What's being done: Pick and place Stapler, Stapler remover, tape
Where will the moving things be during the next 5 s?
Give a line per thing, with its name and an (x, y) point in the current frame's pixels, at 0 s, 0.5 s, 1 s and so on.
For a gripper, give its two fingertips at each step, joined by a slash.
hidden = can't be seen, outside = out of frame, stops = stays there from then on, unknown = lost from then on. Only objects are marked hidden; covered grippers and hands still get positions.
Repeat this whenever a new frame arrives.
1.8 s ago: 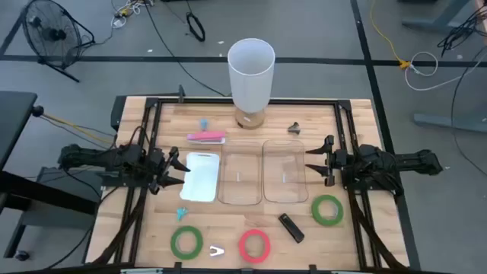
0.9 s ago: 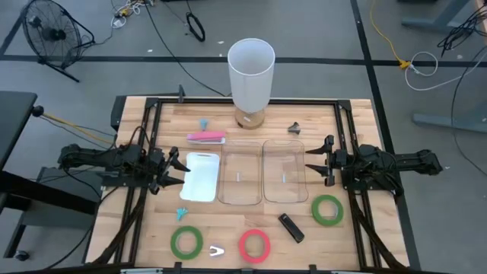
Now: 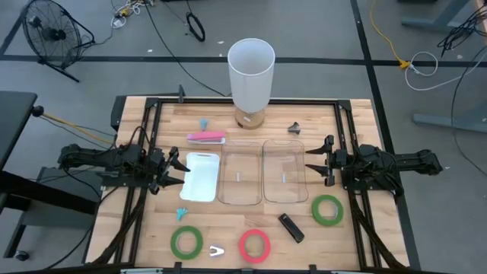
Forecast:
robot's left gripper: (190, 172)/(185, 182) (191, 167)/(187, 178) (192, 157)/(190, 168) (191, 152)/(191, 163) (191, 152)/(191, 163) (190, 150)/(190, 162) (189, 146)/(190, 157) stops
robot's right gripper: (305, 165)/(305, 152) (305, 164)/(306, 152) (318, 125)/(326, 118) (318, 103)/(327, 98) (285, 127)/(287, 119) (293, 107)/(301, 103) (294, 116)/(302, 111) (293, 124)/(300, 118) (293, 126)/(300, 121) (289, 129)/(296, 123) (293, 129)/(293, 128)

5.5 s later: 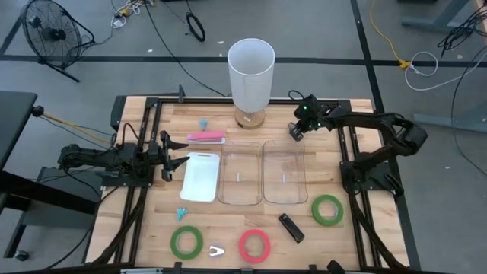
dark gray staple remover: (293, 127) (291, 116) (271, 131) (247, 151) (232, 152) (231, 150) (232, 148) (232, 146) (234, 145) (224, 153) (200, 170)
robot's left gripper: (189, 146)/(190, 157) (189, 146)/(190, 158) (190, 152)/(189, 164) (190, 143)/(189, 153) (210, 142)/(210, 154) (231, 142)/(231, 154) (232, 137)/(233, 148) (234, 141)/(234, 143) (234, 142)/(234, 144) (225, 153)/(226, 155) (201, 171)/(202, 172)
robot's right gripper: (296, 125)/(296, 125) (296, 110)/(296, 110) (277, 131)/(277, 131) (254, 147)/(254, 147) (239, 147)/(239, 147) (239, 144)/(239, 144) (239, 145)/(239, 145) (240, 143)/(240, 143) (240, 143)/(241, 139) (254, 137)/(258, 126) (260, 137)/(264, 127)

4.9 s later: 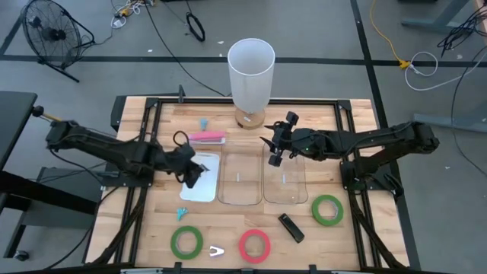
dark gray staple remover: (202, 169) (194, 176) (192, 179) (192, 180) (192, 180) (192, 180) (192, 180) (192, 180) (192, 180) (192, 180) hidden
light blue staple remover: (203, 124) (203, 124) (203, 124) (203, 124) (203, 124) hidden hidden hidden (194, 141) (195, 161) hidden
robot's left gripper: (203, 169)/(204, 170) (197, 170)/(200, 175) (194, 137)/(202, 144) (196, 120)/(203, 123) (197, 122)/(204, 125) (198, 124)/(206, 126) (203, 125)/(209, 127) (205, 116)/(207, 117) (197, 129)/(199, 130) (192, 165)/(193, 167) (196, 178)/(197, 180)

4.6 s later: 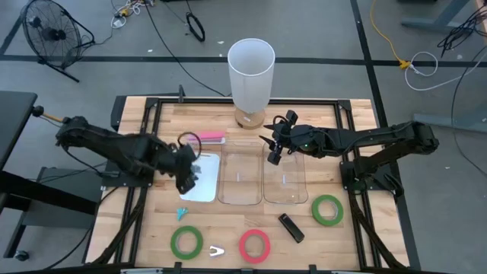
pink stapler: (206, 137) (206, 137) (206, 137) (206, 137) (206, 137) (206, 137) (206, 137) (206, 137) (203, 132) (211, 134) (220, 138)
robot's left gripper: (193, 172)/(193, 174) (195, 178)/(197, 180) (195, 172)/(198, 178) (191, 137)/(194, 142) (199, 130)/(200, 136) (198, 132)/(199, 141) (197, 131)/(199, 141) (197, 134)/(197, 140) (193, 129)/(194, 136) (195, 125)/(195, 133) (210, 133)/(210, 142)
robot's right gripper: (259, 136)/(263, 127) (259, 136)/(263, 127) (260, 136)/(264, 127) (260, 136)/(264, 127) (261, 137)/(264, 128) (261, 137)/(264, 128) (261, 137)/(264, 128) (261, 137)/(264, 128) (261, 137)/(264, 128) (254, 139)/(256, 129) (245, 142)/(247, 132)

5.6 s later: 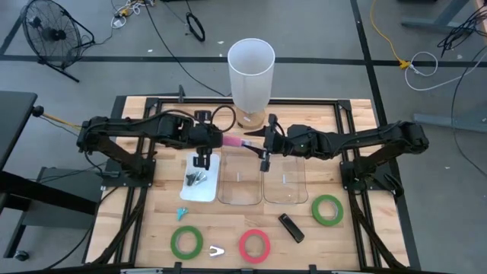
pink stapler: (231, 142) (234, 139) (239, 139) (242, 140) (259, 146) (277, 152) (284, 155) (284, 157) (282, 160) (280, 163) (280, 165)
robot's left gripper: (216, 134)/(216, 142) (217, 129)/(217, 138) (224, 131)/(224, 140) (223, 132)/(224, 141) (219, 122)/(221, 136) (214, 122)/(215, 135) stops
robot's right gripper: (242, 145)/(244, 134) (241, 147)/(243, 137) (242, 144)/(244, 133) (242, 142)/(243, 136) (251, 143)/(252, 137) (282, 154)/(284, 148) (286, 159)/(288, 154) (286, 160)/(288, 156) (285, 163)/(287, 159) (284, 166)/(287, 158) (287, 189)/(287, 183)

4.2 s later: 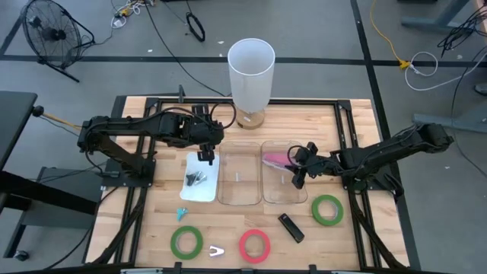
green tape roll: (327, 210) (327, 210) (327, 210) (327, 210) (327, 210) (328, 208) (322, 202) (307, 190) (293, 178) (268, 170) (242, 170)
robot's left gripper: (215, 123)/(217, 136) (215, 124)/(217, 137) (216, 124)/(217, 137) (215, 124)/(218, 137) (215, 129)/(219, 141) (215, 128)/(219, 141) (215, 129)/(219, 141) (215, 129)/(219, 141) (216, 129)/(220, 141) (219, 128)/(224, 141) (208, 130)/(211, 143)
robot's right gripper: (285, 166)/(288, 160) (284, 165)/(286, 158) (295, 205)/(294, 200) (318, 217)/(319, 214) (323, 220)/(327, 213) (320, 224)/(325, 215) (324, 219)/(326, 216) (340, 210)/(342, 207) (316, 193)/(317, 190) (262, 182)/(263, 179) (238, 188)/(238, 184)

